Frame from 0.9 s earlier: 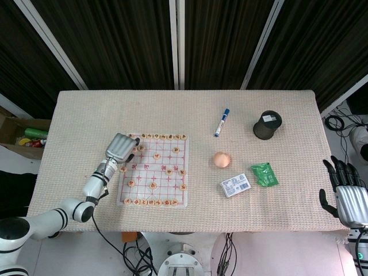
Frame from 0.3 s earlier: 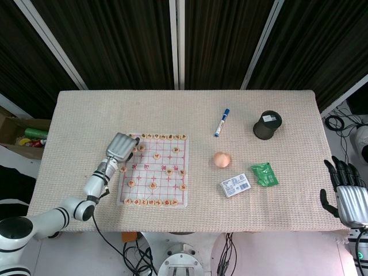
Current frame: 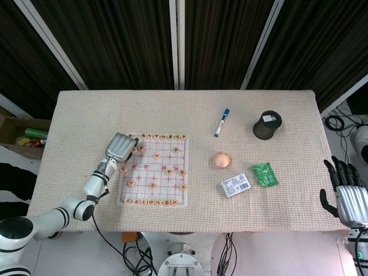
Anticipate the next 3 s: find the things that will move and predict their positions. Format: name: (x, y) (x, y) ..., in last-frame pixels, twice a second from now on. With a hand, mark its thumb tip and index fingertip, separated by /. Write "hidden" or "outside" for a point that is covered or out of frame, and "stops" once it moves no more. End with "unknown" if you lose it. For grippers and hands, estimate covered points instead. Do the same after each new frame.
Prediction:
left robot hand: (132, 152)/(136, 146) (132, 152)/(136, 147) (137, 151)/(141, 144) (139, 151)/(143, 144) (140, 151)/(144, 143) (127, 152)/(129, 140) (67, 197)/(53, 161)

